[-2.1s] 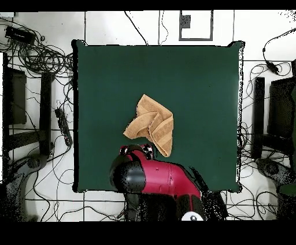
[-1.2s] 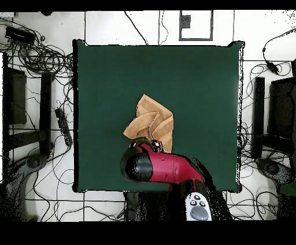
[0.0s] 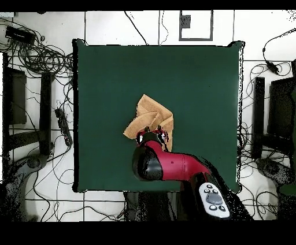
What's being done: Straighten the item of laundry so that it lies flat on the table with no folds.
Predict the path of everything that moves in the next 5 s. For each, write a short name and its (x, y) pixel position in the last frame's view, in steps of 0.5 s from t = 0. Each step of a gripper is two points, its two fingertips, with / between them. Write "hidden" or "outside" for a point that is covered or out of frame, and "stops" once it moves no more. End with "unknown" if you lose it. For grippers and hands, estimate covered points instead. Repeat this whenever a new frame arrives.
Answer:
red and black robot gripper: (147, 127)/(160, 126) (142, 125)/(154, 124) (135, 129)/(148, 126) (131, 134)/(144, 131) (135, 135)/(147, 132) (140, 134)/(153, 131) (142, 135)/(154, 131) (142, 137)/(155, 133) (144, 138)/(156, 135) (143, 136)/(155, 132) (139, 133)/(150, 129)

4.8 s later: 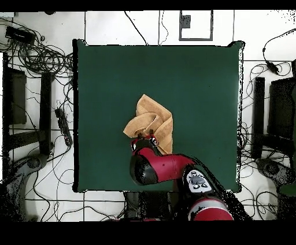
red and black robot gripper: (140, 134)/(151, 129) (137, 132)/(149, 128) (134, 130)/(146, 125) (133, 127)/(144, 122) (136, 131)/(147, 127) (137, 134)/(148, 130) (137, 136)/(148, 132) (138, 136)/(146, 132) (141, 133)/(145, 132) (140, 133)/(146, 131) (138, 134)/(148, 129)

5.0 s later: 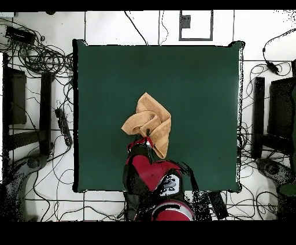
red and black robot gripper: (138, 134)/(148, 129) (138, 133)/(148, 129) (138, 131)/(149, 126) (137, 128)/(148, 124) (137, 128)/(148, 123) (136, 128)/(148, 123) (136, 128)/(147, 123) (137, 127)/(144, 124) (138, 126)/(142, 124) (141, 124)/(145, 122) (146, 121)/(150, 120)

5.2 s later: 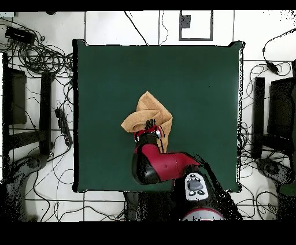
tan towel: (151, 121) (151, 121) (151, 122) (151, 123) (152, 126) (152, 130) (150, 138) (146, 145) (146, 152) (146, 157) (145, 156)
red and black robot gripper: (148, 120)/(152, 119) (147, 122)/(151, 122) (146, 132)/(150, 130) (143, 141)/(147, 140) (146, 149)/(149, 148) (147, 163)/(151, 161) (142, 176)/(145, 175) (143, 187)/(146, 185) (146, 195)/(149, 193) (148, 202)/(152, 200) (150, 195)/(154, 193)

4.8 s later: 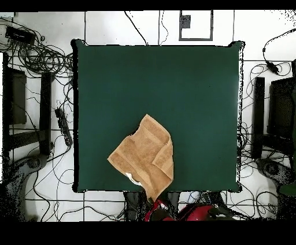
tan towel: (146, 157) (145, 156) (145, 153) (146, 151) (147, 151) (148, 152) (150, 153) (152, 155) stops
red and black robot gripper: (148, 199)/(152, 197) (152, 189)/(156, 187) (159, 179)/(163, 177) (166, 175)/(170, 173) (167, 178)/(171, 176) (165, 183)/(169, 181) (163, 187)/(167, 184) (162, 189)/(166, 187) (162, 191)/(166, 188) (161, 194)/(169, 188) (163, 194)/(173, 187)

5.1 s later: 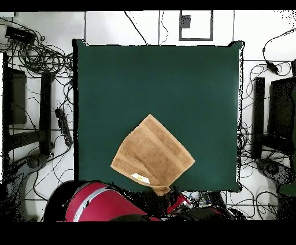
red and black robot gripper: (164, 193)/(174, 187) (164, 188)/(173, 180) (160, 179)/(169, 171) (158, 172)/(168, 165) (154, 163)/(165, 157) (151, 159)/(161, 153) (155, 155)/(159, 153) (155, 153)/(159, 151) (156, 149)/(161, 147) (157, 147)/(161, 145) (157, 146)/(160, 143)

